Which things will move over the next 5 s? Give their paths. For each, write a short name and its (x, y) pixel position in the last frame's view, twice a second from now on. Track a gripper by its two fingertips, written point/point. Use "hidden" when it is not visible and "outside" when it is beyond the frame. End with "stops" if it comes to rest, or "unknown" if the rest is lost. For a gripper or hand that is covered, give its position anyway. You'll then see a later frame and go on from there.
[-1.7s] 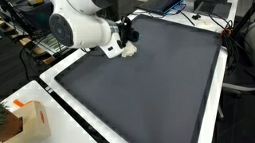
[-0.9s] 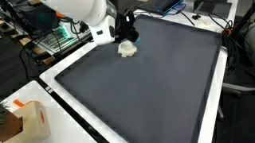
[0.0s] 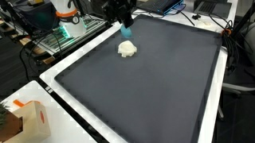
blue spoon: (126, 30) (120, 24) (117, 20) (120, 21) (125, 25) (126, 26) hidden hidden hidden (131, 41) hidden
gripper: (119, 23)/(128, 18) (115, 15)/(125, 11) (111, 10)/(121, 6) (114, 13)/(123, 8) (119, 22)/(125, 14) (120, 27)/(123, 17) (119, 30)/(119, 20) (121, 37)/(122, 28) (123, 43)/(124, 34) (124, 47)/(125, 38) (124, 47)/(126, 39)

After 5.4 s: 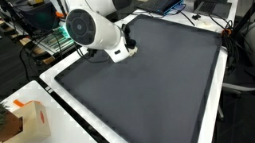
blue spoon: hidden hidden hidden hidden hidden (134, 33) (132, 29) (130, 25) (127, 23) (127, 19) (127, 17)
gripper: (125, 47)/(127, 39) (124, 47)/(128, 39) (126, 46)/(129, 38) (126, 44)/(129, 36) (127, 41)/(130, 32) (130, 32)/(134, 24) (129, 25)/(134, 18) (125, 18)/(132, 12) (123, 14)/(130, 9) (123, 10)/(130, 5) (123, 7)/(130, 3)

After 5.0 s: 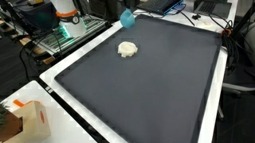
blue spoon: (127, 17) (125, 39) (113, 50) (105, 51) (106, 54) (108, 55) (111, 55) (114, 55) (119, 53) (129, 50) (136, 47)
gripper: (123, 7)/(130, 3) (124, 27)/(132, 25) (113, 39)/(123, 42) (107, 40)/(115, 44) (109, 44)/(116, 48) (112, 46)/(119, 49) (116, 46)/(121, 49) (119, 45)/(124, 48) (123, 43)/(127, 45) (133, 39)/(135, 40) (139, 36)/(140, 36)

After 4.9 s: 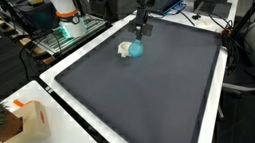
blue spoon: (136, 47) (137, 42) (138, 38) (137, 36) (137, 35) (141, 32) (151, 26) (152, 26) (146, 35) (142, 43) (139, 47)
gripper: (138, 36)/(140, 36) (138, 33)/(140, 32) (137, 29)/(139, 26) (136, 27)/(139, 23) (135, 26)/(139, 23) (141, 24)/(145, 19) (149, 20)/(152, 12) (146, 24)/(149, 15) (139, 36)/(142, 27) (133, 43)/(138, 35) (131, 46)/(136, 38)

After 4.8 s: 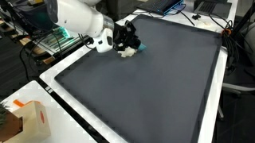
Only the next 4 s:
blue spoon: (140, 46) (138, 48) (138, 49) (136, 47) (133, 42) (128, 33) (124, 23) (123, 19) (123, 15)
gripper: (132, 45)/(136, 38) (130, 47)/(136, 40) (130, 48)/(136, 42) (129, 45)/(136, 40) (126, 37)/(134, 33) (122, 26)/(131, 22) (119, 15)/(127, 11) (117, 6)/(126, 3) (117, 2)/outside

